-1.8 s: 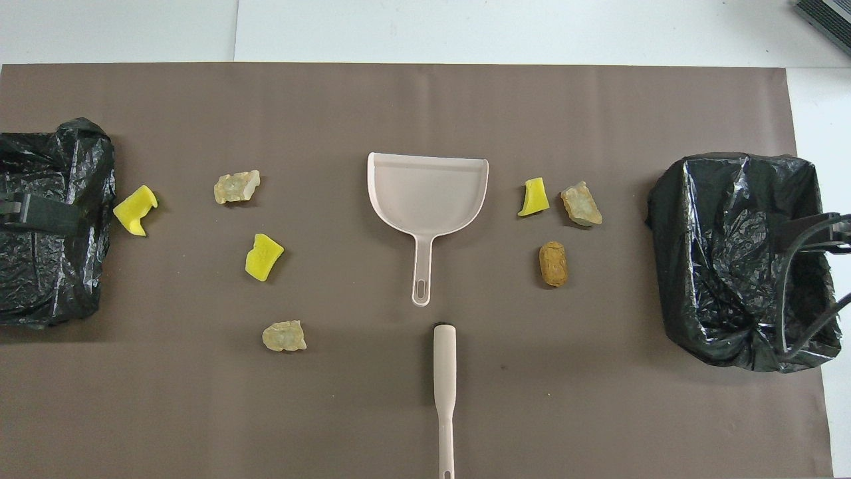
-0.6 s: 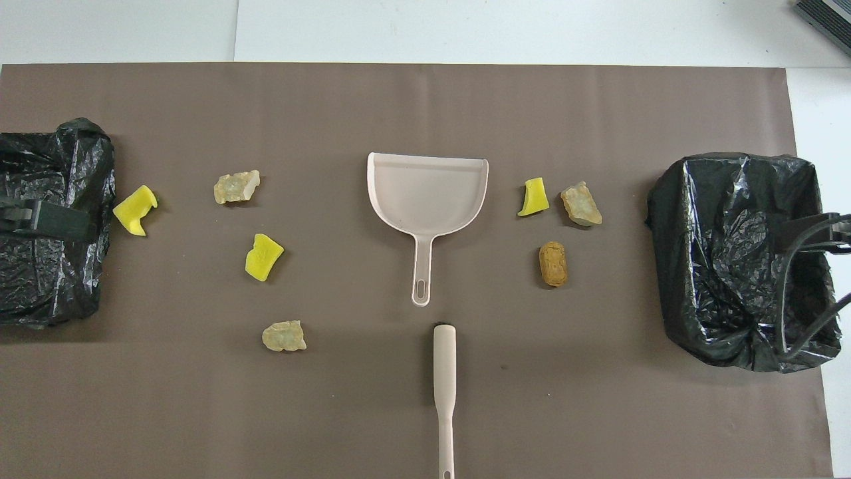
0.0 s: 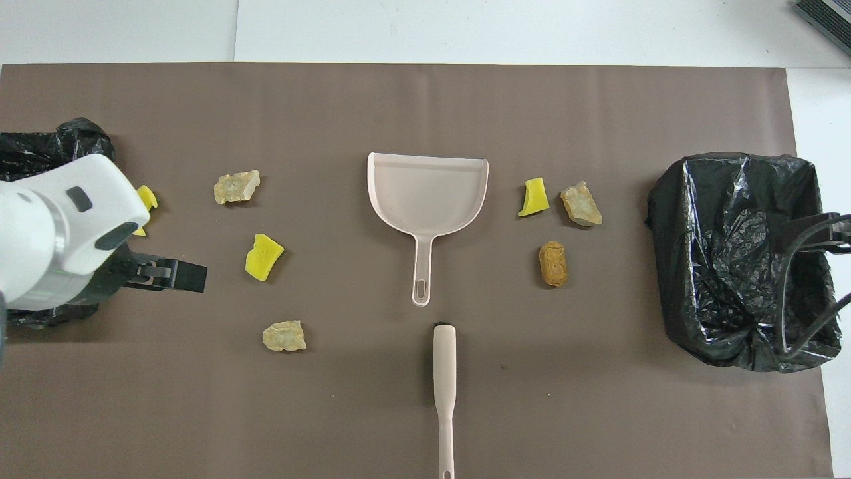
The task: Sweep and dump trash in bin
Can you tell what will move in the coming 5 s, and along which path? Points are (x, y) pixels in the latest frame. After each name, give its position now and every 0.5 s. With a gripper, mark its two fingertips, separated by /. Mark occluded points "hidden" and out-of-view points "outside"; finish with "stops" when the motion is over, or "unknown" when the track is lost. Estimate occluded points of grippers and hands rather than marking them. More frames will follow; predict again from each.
beige hand brush: (445, 402) (445, 402) (445, 402) (445, 402) (445, 402) (445, 402) (445, 402) (422, 402) (369, 402) (304, 396) (223, 292)
blocky yellow sponge piece: (263, 257) (263, 257) (263, 257) (263, 257) (263, 257) (263, 257) (263, 257) (263, 257) (263, 257) (262, 254) (247, 229)
rounded pale food scrap: (285, 337) (285, 337) hidden (285, 337) (285, 337) (285, 337) (285, 337) (285, 337) (285, 337) (279, 333) (225, 299)
robot's left gripper: (197, 280)/(123, 272) (334, 318)/(268, 313) (424, 381)/(363, 373) (464, 426)/(411, 415) (470, 456)/(422, 441) (457, 446)/(430, 438) (459, 438)/(433, 430) (435, 435)/(421, 431) (347, 441)/(332, 436) (285, 415)/(271, 409) (221, 317)/(207, 311)
robot's right gripper: outside/(782, 244) outside/(782, 244) outside/(782, 244) outside/(782, 244) (824, 233)/(747, 231) (718, 191)/(653, 186) (597, 186)/(540, 182) (592, 183)/(535, 180) (589, 184)/(533, 179) (536, 213)/(480, 206) (457, 259)/(405, 253)

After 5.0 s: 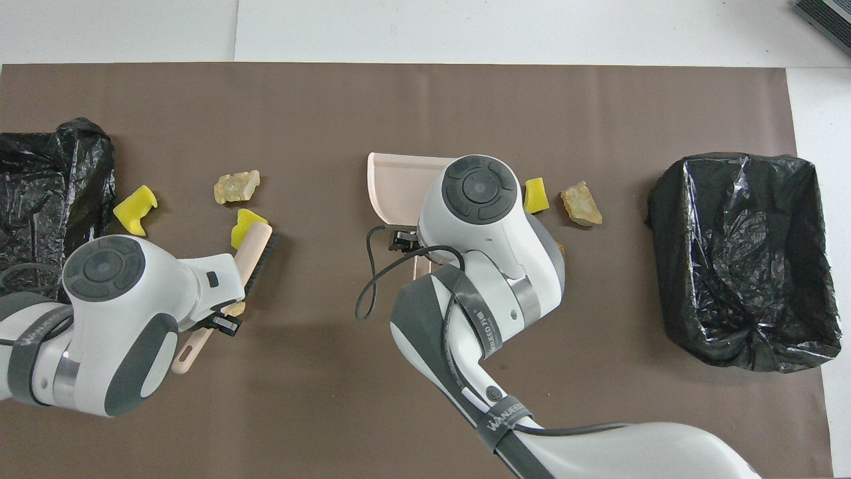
beige dustpan: (427, 205) (427, 205) (428, 204) (435, 201) (449, 207) (470, 282) (458, 294) (437, 293) stops
beige hand brush: (227, 294) (160, 259) (105, 233) (96, 240) (118, 255) (190, 278) (197, 242) (183, 185) (175, 182) (226, 244) (288, 283)
notched yellow sponge piece: (136, 210) (136, 210) (136, 210) (137, 211) (144, 216) (224, 244) (229, 249) (229, 249) (229, 249) (267, 268) (319, 286)
blocky yellow sponge piece: (247, 229) (247, 225) (246, 222) (246, 222) (246, 222) (261, 221) (263, 221) (263, 221) (263, 221) (301, 263) (350, 284)
jagged pale food scrap: (237, 186) (237, 186) (237, 186) (237, 186) (237, 186) (237, 186) (237, 186) (237, 186) (237, 186) (293, 228) (343, 247)
robot's left gripper: (222, 322)/(208, 316) (155, 274)/(139, 269) (73, 256)/(55, 252) (104, 272)/(87, 269) (150, 295)/(134, 290) (200, 309)/(184, 305) (191, 265)/(176, 259) (167, 203)/(155, 194) (167, 236)/(157, 226) (219, 282)/(210, 272) (296, 312)/(284, 305)
robot's right gripper: (460, 256)/(409, 249) (448, 275)/(403, 270) (436, 269)/(419, 267) (459, 268)/(440, 269) (536, 289)/(520, 299) (555, 314)/(548, 331) (536, 306)/(532, 324) (513, 302)/(509, 319) stops

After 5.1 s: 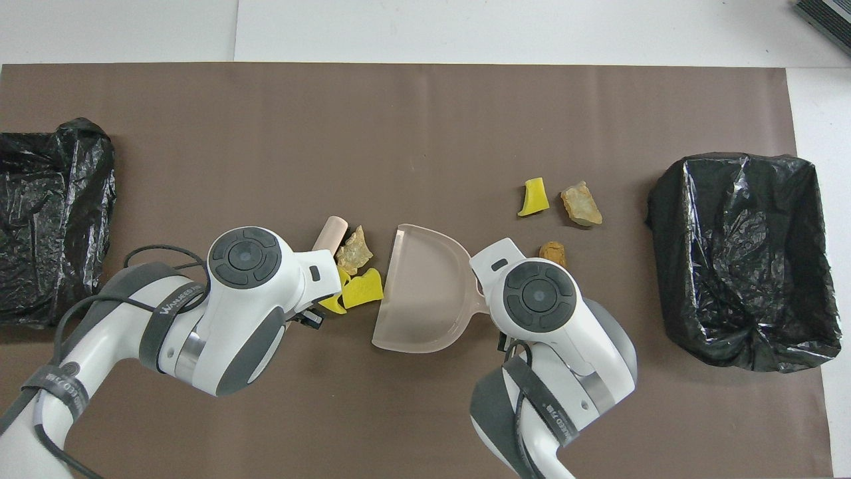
beige dustpan: (433, 293) (433, 293) (433, 293) (433, 293) (433, 293) (433, 293) (433, 293) (433, 293) (433, 293) (436, 288) (472, 262)
beige hand brush: (302, 290) (260, 294) (181, 313) (219, 306) (301, 305) (357, 318) (392, 324) (376, 338) (345, 381) (357, 415) (380, 427)
notched yellow sponge piece: (331, 290) (319, 284) (319, 283) (319, 283) (361, 299) (404, 317) (430, 323) (434, 315) (433, 313) (435, 309) (470, 285)
blocky yellow sponge piece: (362, 287) (362, 287) (362, 287) (362, 287) (386, 282) (424, 292) (449, 299) (453, 290) (452, 285) (455, 281) (491, 257)
jagged pale food scrap: (354, 250) (350, 248) (350, 247) (350, 247) (357, 246) (398, 255) (433, 261) (430, 258) (422, 255) (423, 252) (459, 224)
rounded pale food scrap: hidden hidden (223, 297) (254, 296) (324, 307) hidden hidden (402, 327) (402, 327) (403, 324) (436, 298)
robot's left gripper: (299, 312)/(286, 306) (251, 325)/(235, 327) (185, 340)/(169, 345) (233, 333)/(218, 336) (313, 330)/(299, 328) (382, 352)/(368, 348) (406, 346)/(392, 342) (376, 371)/(361, 370) (346, 409)/(330, 411) (378, 467)/(363, 469) (402, 464)/(387, 466)
robot's right gripper: (512, 301)/(508, 318) (512, 301)/(508, 318) (512, 301)/(508, 318) (512, 301)/(508, 318) (512, 301)/(508, 318) (512, 301)/(508, 318) (512, 301)/(508, 318) (512, 301)/(508, 318) (512, 301)/(508, 318) (516, 296)/(512, 313) (579, 264)/(574, 283)

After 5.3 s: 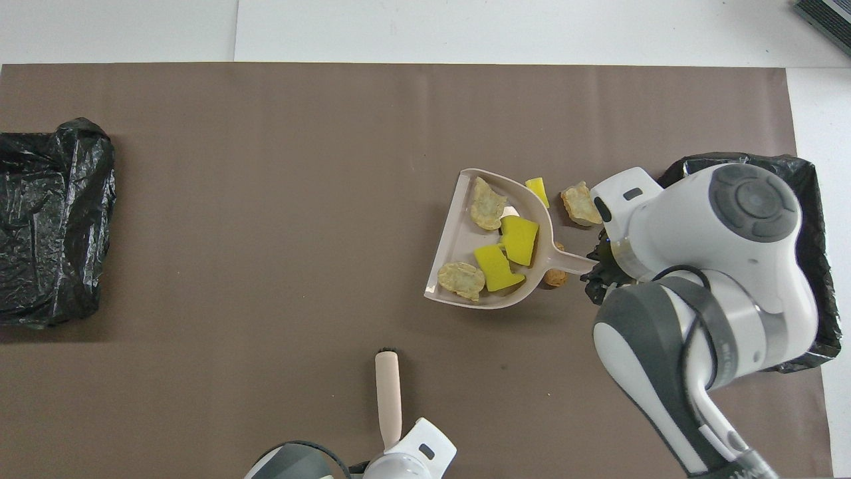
beige dustpan: (500, 243) (657, 205) (717, 194) (805, 221) (842, 245) (840, 252) (840, 249) (845, 247) (843, 227) (790, 195) (600, 160)
notched yellow sponge piece: (497, 267) (648, 232) (708, 223) (803, 244) (841, 263) (814, 275) (766, 288) stops
blocky yellow sponge piece: (519, 239) (672, 207) (733, 198) hidden hidden (834, 237) (798, 250) (761, 250) (767, 251) (767, 251) hidden
jagged pale food scrap: (487, 204) (648, 162) (707, 151) (797, 178) (820, 206) (801, 217) (781, 217) (745, 222) (745, 222) hidden hidden
rounded pale food scrap: (461, 279) (612, 240) (670, 230) (770, 259) (814, 286) (786, 295) (730, 293) (730, 293) (730, 293) (730, 293) hidden
robot's left gripper: (402, 462)/(387, 463) (407, 456)/(378, 459) (370, 364)/(308, 366) (258, 284)/(181, 280) (148, 261)/(64, 254) (129, 253)/(46, 245) (123, 242)/(41, 228) (87, 240)/(5, 230) (76, 241)/outside stops
robot's right gripper: (624, 247)/(619, 266) (760, 239)/(754, 257) outside outside outside outside outside outside outside (802, 226)/(782, 243) (583, 226)/(564, 235)

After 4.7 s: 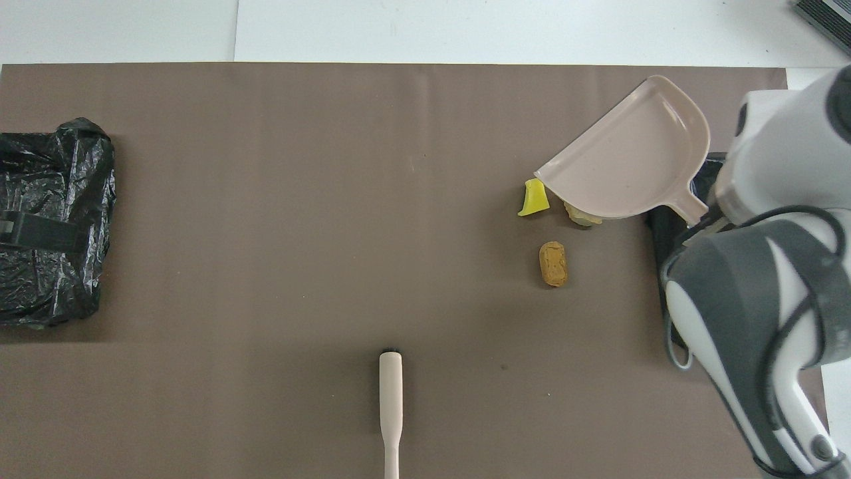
beige dustpan: (638, 158) (580, 161) (444, 189) (412, 200) (390, 208) stops
robot's left gripper: (76, 241)/outside (76, 241)/outside (76, 242)/outside (76, 244)/outside (76, 245)/outside (78, 245)/outside (95, 231)/(12, 223) (262, 196)/(195, 191) (386, 219)/(332, 217) (406, 253)/(357, 248) (408, 252)/(360, 247)
robot's right gripper: (711, 220)/(691, 234) (543, 234)/(524, 239) (456, 257)/(437, 258) (415, 271)/(398, 271) (396, 271)/(379, 271) (413, 266)/(367, 264) (467, 281)/(407, 277) (448, 408)/(388, 409) (426, 457)/(370, 456) (422, 466)/(370, 462) (406, 467)/(383, 465)

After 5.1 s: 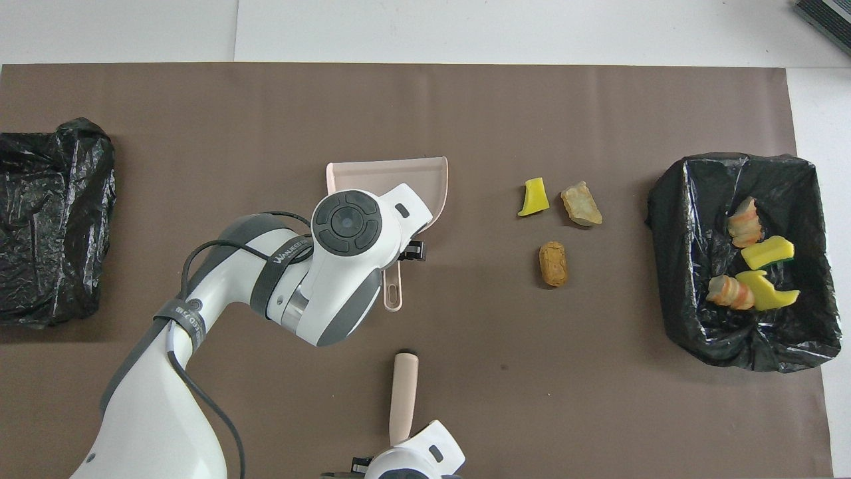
beige dustpan: (388, 209) (386, 203) (377, 189) (369, 206) (374, 233) (376, 247) (374, 258) (374, 261) stops
beige hand brush: (400, 430) (438, 402) (506, 353) (640, 248) (648, 223) (594, 243) (530, 269) (515, 281) (520, 289) (579, 329) (593, 340)
small yellow sponge wedge: (535, 197) (535, 197) (535, 197) (535, 197) (535, 197) (506, 201) (469, 207) (444, 214) (417, 223) (413, 227) (416, 231)
angular tan food scrap: (581, 204) (581, 204) (581, 204) (581, 204) (581, 204) (544, 216) (495, 232) (454, 249) (406, 269) (403, 275) (402, 280)
brown oblong nugget: (553, 263) (553, 263) (553, 263) (553, 263) (553, 263) hidden hidden hidden (536, 314) stops
robot's left gripper: (409, 251)/(362, 247) (394, 250)/(376, 248) (363, 237)/(347, 231) (328, 239)/(318, 226) (322, 254)/(316, 239) (333, 270)/(329, 253) (320, 281)/(316, 265) (319, 282)/(315, 265) (319, 281)/(315, 264) (319, 280)/(316, 263) (314, 276)/(314, 259)
robot's right gripper: (401, 467)/(386, 465) (420, 445)/(406, 442) (513, 382)/(497, 380) (654, 273)/(638, 277) (671, 235)/(658, 243) (600, 266)/(587, 270) (519, 297)/(506, 300) (448, 333)/(435, 336) (549, 319)/(534, 321) (605, 363)/(589, 363) (598, 373)/(583, 373)

